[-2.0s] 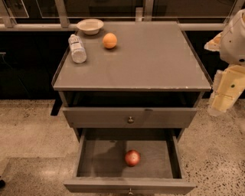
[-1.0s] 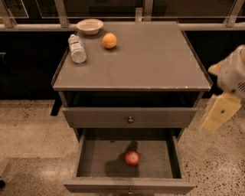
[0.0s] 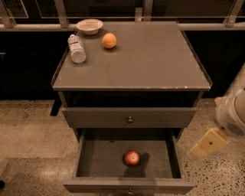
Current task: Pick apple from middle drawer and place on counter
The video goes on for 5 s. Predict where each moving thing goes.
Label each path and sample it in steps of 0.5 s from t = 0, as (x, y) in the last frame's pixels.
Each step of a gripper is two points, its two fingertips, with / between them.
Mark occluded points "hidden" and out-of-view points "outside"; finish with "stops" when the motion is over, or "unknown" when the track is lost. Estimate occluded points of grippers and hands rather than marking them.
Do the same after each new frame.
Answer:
robot gripper: (189, 155)/(215, 100) (171, 164)/(200, 122) (154, 174)/(185, 144) (150, 175)/(182, 146) (142, 178)/(175, 152) (133, 178)/(165, 156) (132, 181)/(165, 162) (132, 177)/(163, 158) (129, 170)/(159, 152) (125, 163)/(154, 147) (120, 163)/(148, 148)

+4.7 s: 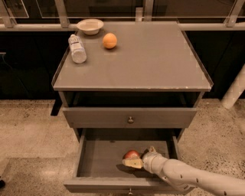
red apple: (132, 158) (132, 158) (132, 158) (132, 158) (132, 157) (147, 151) (161, 145) (175, 138) (180, 136) (179, 136) (178, 136)
robot gripper: (123, 162)/(152, 147) (118, 163)/(146, 149) (118, 162)/(143, 150) (121, 160)/(141, 150) (123, 158)/(139, 151) (138, 152)/(152, 145) (152, 145)/(165, 139) (167, 136)/(179, 131) (172, 135)/(184, 129) (170, 134)/(183, 129) (169, 134)/(182, 129)

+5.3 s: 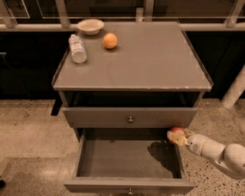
red apple: (177, 136) (172, 136) (170, 137) (170, 133) (168, 123) (167, 122) (166, 123) (168, 108) (166, 88) (163, 74) (157, 64)
robot gripper: (168, 134)/(181, 129) (163, 135)/(176, 129) (160, 135)/(173, 129) (158, 132)/(173, 124) (154, 123)/(173, 112) (152, 122)/(172, 110) (151, 123)/(171, 111) (151, 110)/(172, 95) (149, 92)/(171, 73) (147, 77)/(166, 59) (143, 67)/(158, 51)

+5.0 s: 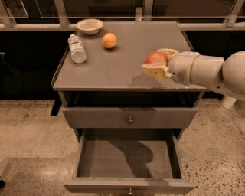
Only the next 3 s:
red apple: (157, 64) (151, 59) (147, 56) (148, 57) (149, 58) (147, 59) (145, 60)
robot gripper: (143, 67)/(158, 51) (138, 62)/(153, 47) (135, 59)/(149, 45) (136, 60)/(150, 46) (137, 60)/(151, 47) (135, 62)/(149, 48) (132, 65)/(147, 49)

